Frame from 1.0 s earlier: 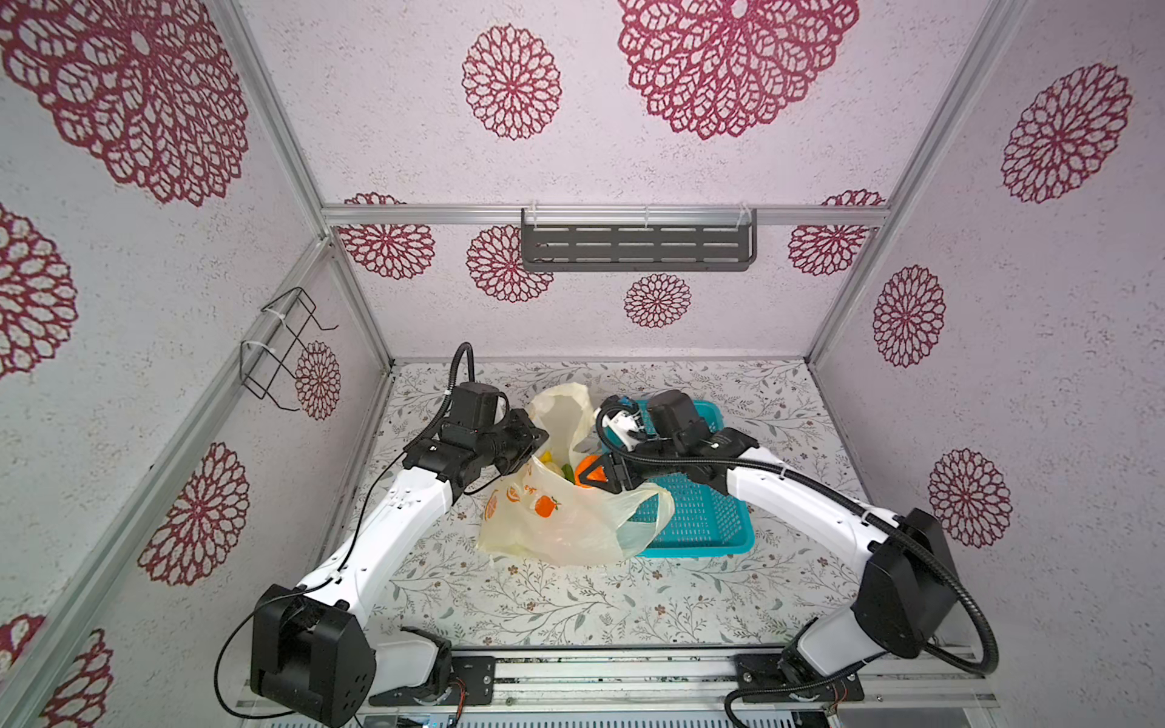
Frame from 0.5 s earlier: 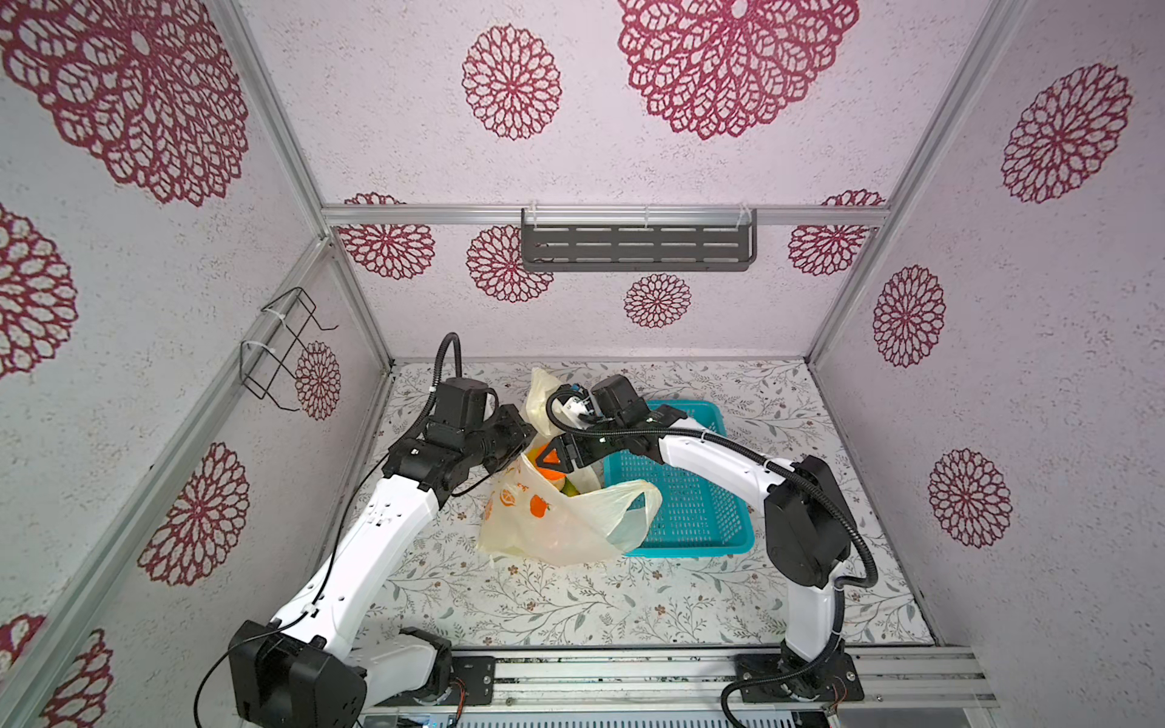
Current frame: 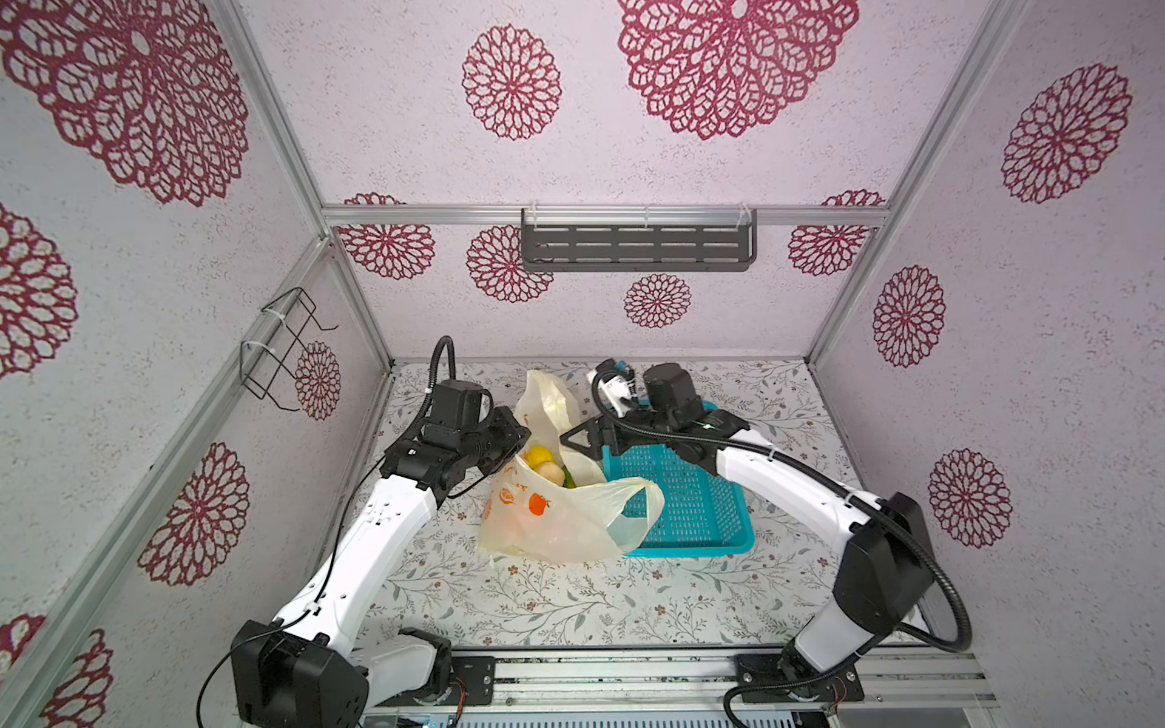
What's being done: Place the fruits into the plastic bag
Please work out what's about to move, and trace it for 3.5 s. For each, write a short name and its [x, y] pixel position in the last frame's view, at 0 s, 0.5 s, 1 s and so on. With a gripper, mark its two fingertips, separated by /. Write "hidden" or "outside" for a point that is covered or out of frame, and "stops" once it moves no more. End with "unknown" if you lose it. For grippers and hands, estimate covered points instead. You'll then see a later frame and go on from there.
robot's left gripper: [528, 433]/[529, 432] [517, 447]/[541, 423] [403, 442]/[449, 413] [365, 497]/[409, 467] [351, 493]/[389, 459] [365, 488]/[406, 459] [387, 460]/[432, 442] [388, 460]/[432, 442]
robot's right gripper: [563, 438]/[586, 426] [710, 414]/[755, 429] [776, 473]/[825, 494] [761, 460]/[810, 473] [754, 460]/[802, 467] stops

